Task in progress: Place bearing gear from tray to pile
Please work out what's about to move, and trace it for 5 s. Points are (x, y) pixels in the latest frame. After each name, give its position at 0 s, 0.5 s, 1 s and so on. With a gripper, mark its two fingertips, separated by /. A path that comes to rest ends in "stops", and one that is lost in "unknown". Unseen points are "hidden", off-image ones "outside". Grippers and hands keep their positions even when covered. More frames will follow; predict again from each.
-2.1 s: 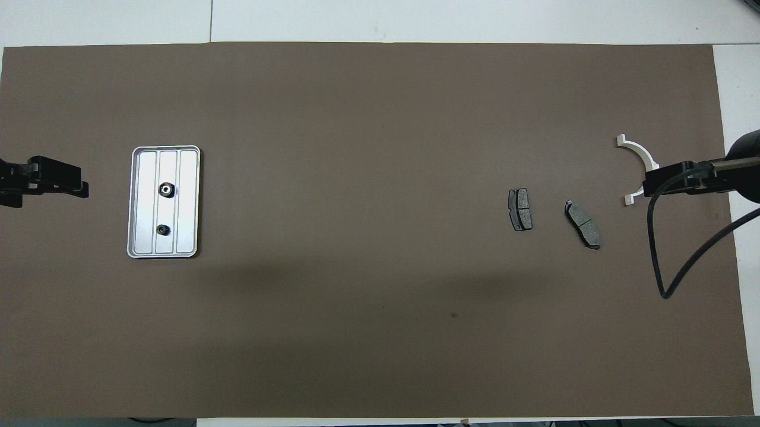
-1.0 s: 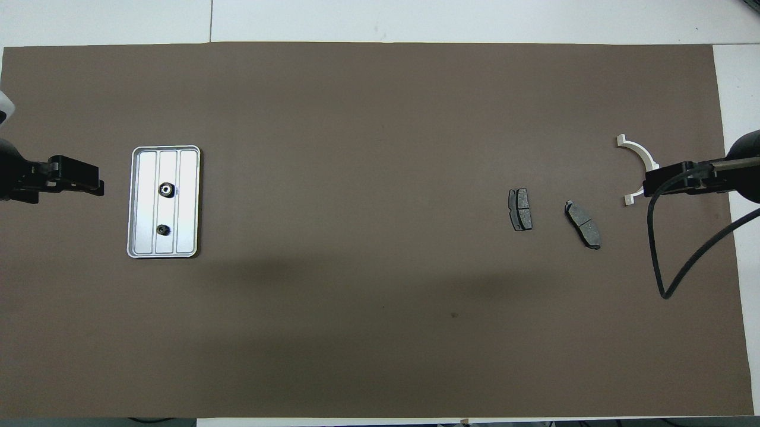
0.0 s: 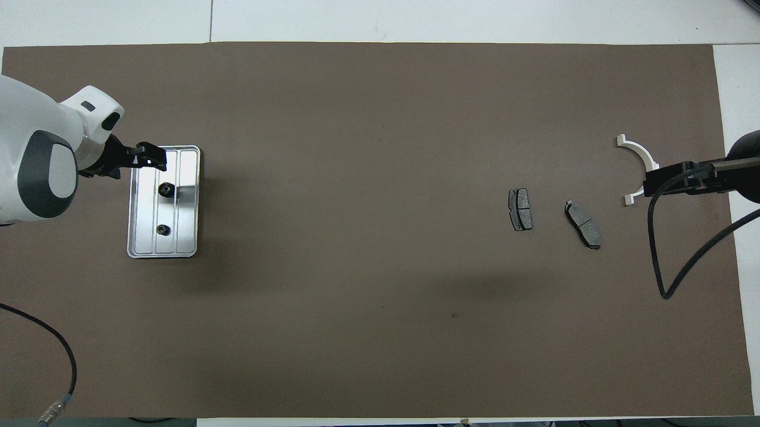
large black bearing gear: (166, 189) (166, 189) (166, 189) (166, 189) (166, 189) (259, 171) hidden hidden hidden (346, 205) (346, 205)
robot's left gripper: (167, 171)/(125, 178) (174, 182)/(144, 188) (176, 183)/(147, 190) (180, 185)/(155, 191) (174, 185)/(159, 188) (261, 161)/(247, 169) (351, 182)/(338, 191) (353, 196)/(340, 204) (353, 198)/(339, 208) (346, 189)/(311, 211) (217, 213)/(173, 222)
robot's right gripper: (718, 184)/(650, 188) (722, 184)/(653, 188) (722, 184)/(653, 188) (722, 186)/(653, 189) (722, 186)/(653, 189) (722, 186)/(653, 189) (716, 189)/(648, 193) (671, 195)/(609, 198) (586, 203)/(529, 199) (525, 204)/(474, 194) (452, 213)/(408, 196)

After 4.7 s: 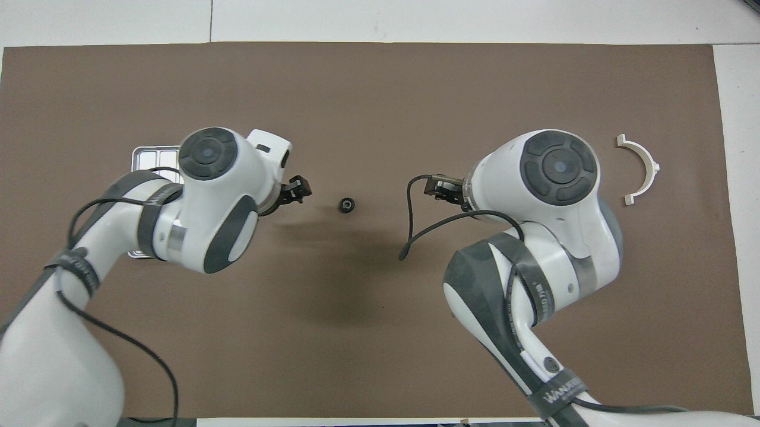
small black bearing gear: hidden (163, 229) (163, 229) (163, 229) (163, 229) (163, 229) (163, 229) (150, 221) (143, 211) (191, 200) (273, 192)
robot's left gripper: (287, 199)/(246, 215) (180, 217)/(137, 221) (178, 222)/(142, 225) (171, 228)/(141, 232) (171, 227)/(142, 231) (172, 227)/(146, 231) (169, 228)/(152, 230) (160, 222)/(149, 223) (152, 210)/(141, 212) (182, 199)/(171, 202) (293, 189)/(283, 194)
robot's right gripper: (484, 208)/(437, 194) (430, 210)/(387, 194) (387, 204)/(348, 188) (369, 201)/(331, 185) (367, 207)/(330, 191) (363, 215)/(328, 198) (359, 216)/(333, 203) (352, 211)/(339, 205) (353, 212)/(340, 205) (405, 176)/(389, 172) (562, 120)/(544, 122)

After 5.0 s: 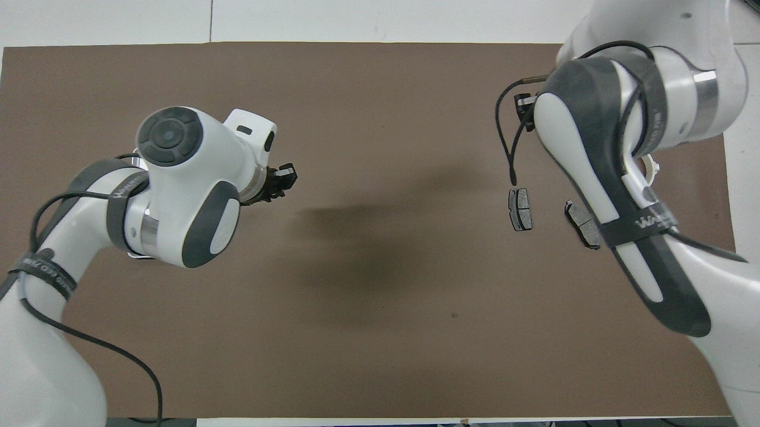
small black bearing gear: (277, 192) hidden hidden hidden (359, 212) (359, 212) hidden hidden hidden hidden hidden
robot's left gripper: (298, 189)/(287, 194) (354, 196)/(344, 200) (359, 202)/(350, 207) (364, 209)/(355, 213) (348, 185)/(315, 205) (190, 169)/(140, 189) (135, 182)/(79, 203) (123, 199)/(66, 218) (128, 202)/(72, 220) (129, 202)/(73, 219) (114, 193)/(54, 211)
robot's right gripper: (566, 120)/(548, 122) (578, 129)/(563, 131) (573, 130)/(559, 133) (581, 129)/(548, 135) (568, 133)/(524, 139) (452, 183)/(406, 170) (385, 219)/(346, 204) (379, 217)/(342, 202) (379, 220)/(348, 207) (370, 213)/(361, 209) (401, 194)/(391, 191)

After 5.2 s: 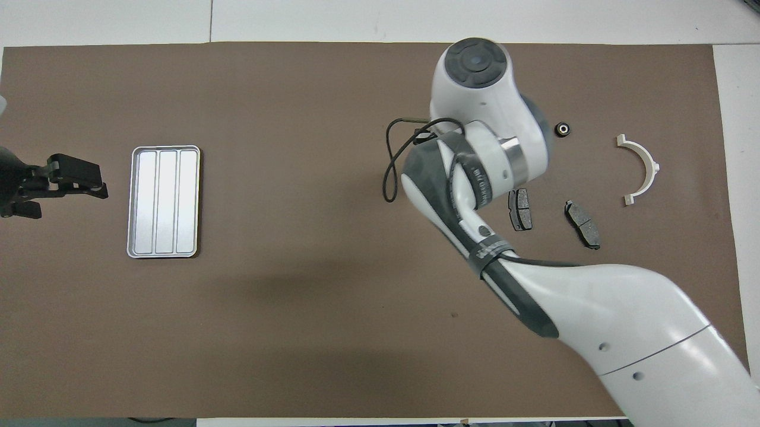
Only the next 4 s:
robot's right gripper: (454, 156)/(443, 155) (539, 141)/(529, 141) (531, 150)/(521, 151) (546, 144)/(508, 148) (565, 134)/(522, 139) (598, 131)/(550, 138) (674, 149)/(612, 155) (723, 197)/(653, 202) (714, 199)/(646, 203)

